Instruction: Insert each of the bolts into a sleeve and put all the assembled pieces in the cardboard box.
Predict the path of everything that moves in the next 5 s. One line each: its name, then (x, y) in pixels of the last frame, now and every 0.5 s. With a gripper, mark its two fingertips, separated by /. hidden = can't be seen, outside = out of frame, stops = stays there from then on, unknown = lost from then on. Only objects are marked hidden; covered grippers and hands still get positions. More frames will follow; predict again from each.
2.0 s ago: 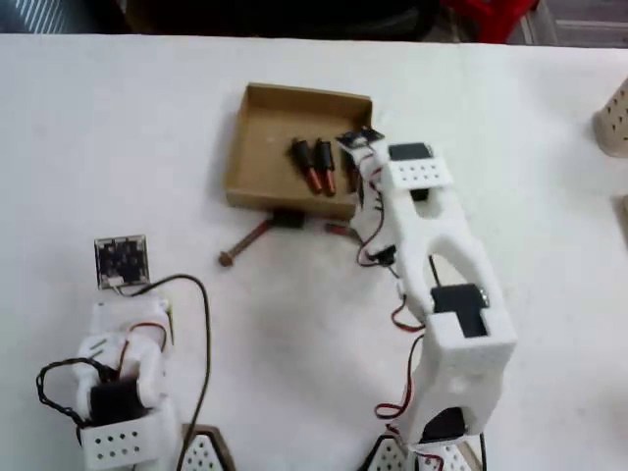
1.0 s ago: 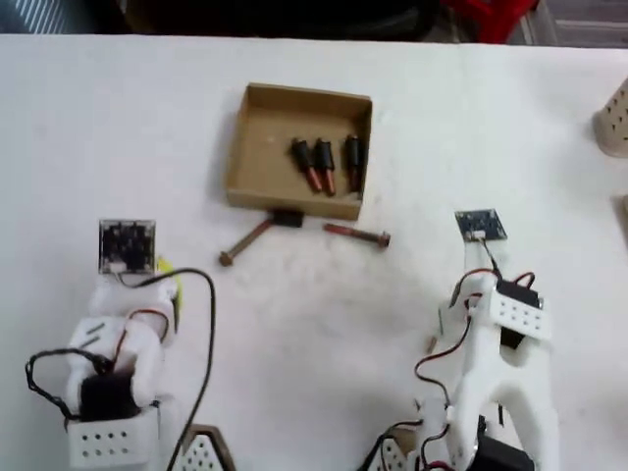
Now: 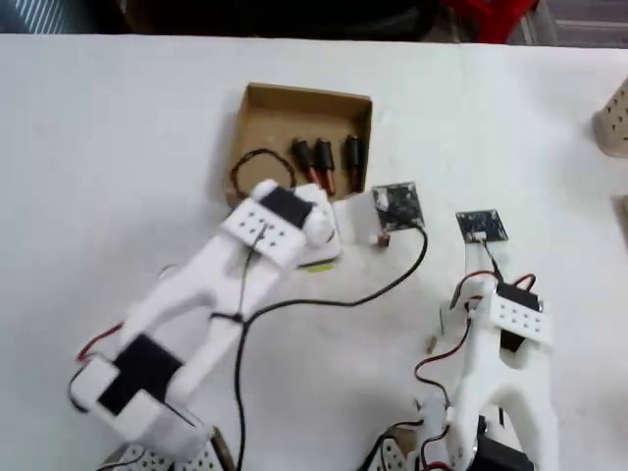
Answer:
left gripper: (310, 238)/(320, 265) (341, 232)/(351, 262) (371, 225)/(382, 259) (359, 224)/(368, 250) (347, 222)/(354, 240) (339, 222)/(344, 238) (338, 222)/(339, 246) (340, 224)/(340, 256) (360, 230)/(363, 271) (357, 238)/(362, 258) (347, 234)/(350, 256)

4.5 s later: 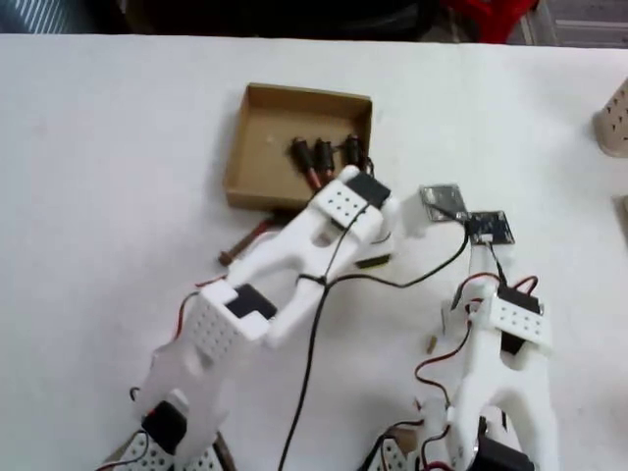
left gripper: (357, 238)/(362, 258) (347, 234)/(350, 256) (336, 229)/(339, 254) (332, 229)/(335, 254) (339, 236)/(343, 257) (346, 244)/(352, 260) (326, 230)/(334, 239) (286, 253)/(295, 263) (280, 274)/(289, 285) (288, 272)/(298, 283) (290, 271)/(299, 282)

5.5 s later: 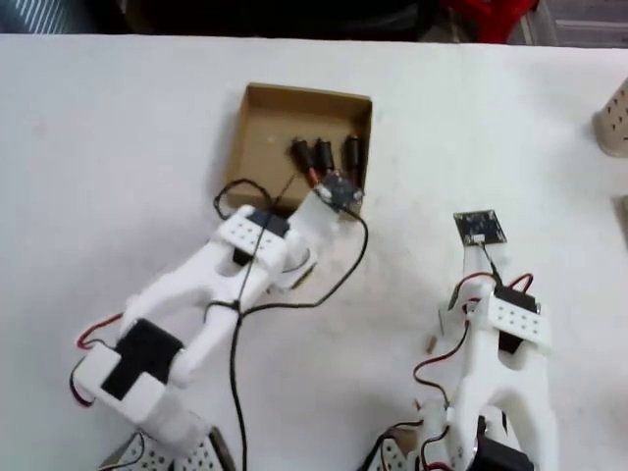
black sleeve: hidden hidden hidden hidden hidden (305, 233) (297, 234) (282, 237) (268, 240) (269, 248) (270, 255)
left gripper: (286, 274)/(296, 285) (281, 278)/(291, 288) (288, 274)/(298, 284) (278, 271)/(289, 281) (240, 268)/(252, 275) (188, 266)/(202, 268) (168, 259)/(183, 258) (169, 249)/(184, 247) (170, 238)/(185, 235) (189, 227)/(208, 225) (208, 216)/(230, 215)
right gripper: (449, 322)/(467, 325) (449, 322)/(467, 325) (449, 322)/(467, 325) (442, 318)/(460, 320) (400, 295)/(419, 294) (324, 254)/(345, 248) (285, 239)/(308, 230) (271, 240)/(294, 231) (257, 242)/(280, 232) (258, 251)/(280, 239) (260, 260)/(280, 247)

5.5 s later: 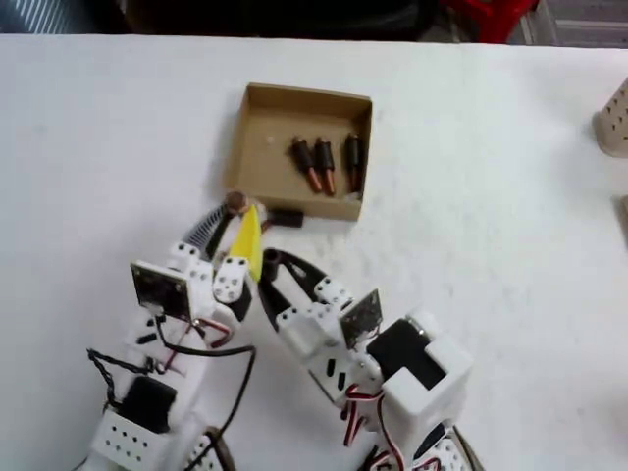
rusty bolt: (234, 206) (243, 212) (251, 219) (261, 228) (271, 235) (271, 233) (271, 242) (271, 248) (272, 253) (278, 258) (275, 260)
left gripper: (227, 204)/(252, 204) (234, 209)/(259, 210) (242, 214)/(266, 217) (252, 221)/(275, 225) (263, 225)/(286, 232) (263, 223)/(285, 229) (263, 232)/(284, 237) (263, 240)/(284, 247) (262, 247)/(290, 257) (256, 250)/(325, 269) (234, 246)/(313, 263)

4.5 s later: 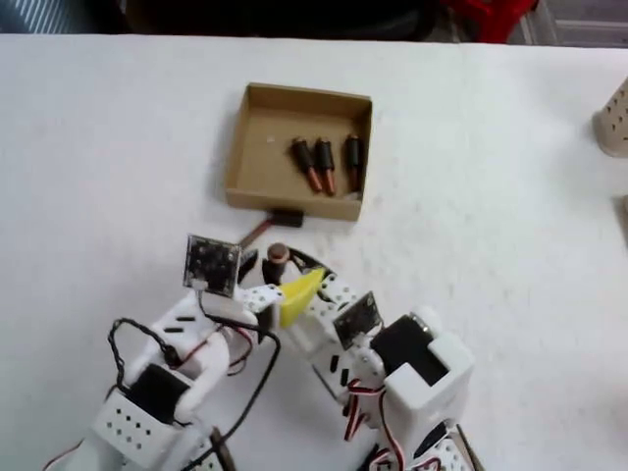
rusty bolt: (278, 258) (275, 260) (277, 258) (282, 254) (299, 241) (319, 222) (341, 185) (344, 154) (336, 157) (337, 168) (339, 170)
black sleeve: (276, 266) (274, 266) (276, 265) (281, 261) (298, 248) (318, 229) (339, 194) (343, 155) (335, 140) hidden (338, 162)
assembled bolt and sleeve: (306, 164) (306, 164) (306, 164) (306, 164) (306, 164) (306, 164) (306, 164) (306, 164) (306, 164) (301, 165) (292, 166)
assembled bolt and sleeve: (325, 165) (325, 165) (325, 165) (325, 165) (325, 165) (325, 165) (325, 165) (325, 165) (324, 165) (318, 166) (310, 167)
left gripper: (256, 250)/(325, 269) (234, 246)/(313, 263) (216, 242)/(259, 248) (196, 245)/(211, 243) (170, 277)/(186, 275) (156, 300)/(172, 299) (159, 311)/(174, 310) (161, 318)/(177, 318) stops
right gripper: (265, 263)/(289, 251) (263, 263)/(286, 251) (265, 262)/(288, 250) (269, 258)/(293, 247) (287, 243)/(310, 234) (306, 224)/(330, 218) (327, 189)/(351, 184) (332, 152)/(356, 149) (326, 152)/(347, 147) (324, 162)/(349, 158) (310, 163)/(341, 156)

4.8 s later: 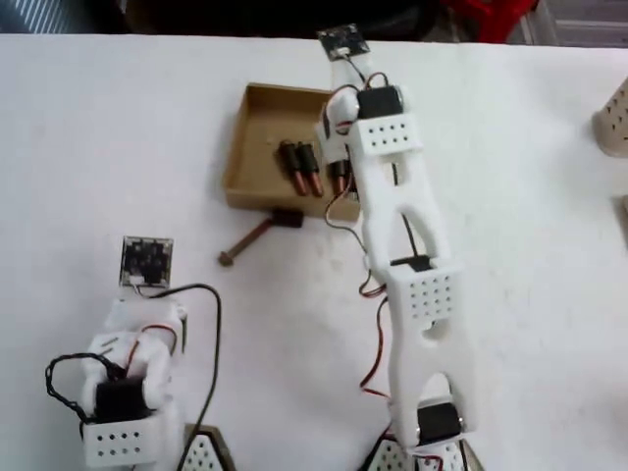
black sleeve: (286, 219) (286, 219) hidden hidden hidden hidden hidden hidden hidden hidden (331, 264)
right gripper: (319, 162)/(349, 157) (297, 164)/(328, 154) (273, 227)/(298, 211) (279, 231)/(297, 207) (283, 233)/(296, 207) (285, 252)/(294, 226) (287, 264)/(293, 237) (288, 248)/(293, 220) (295, 245)/(302, 220) (313, 260)/(325, 244) (323, 269)/(339, 258)

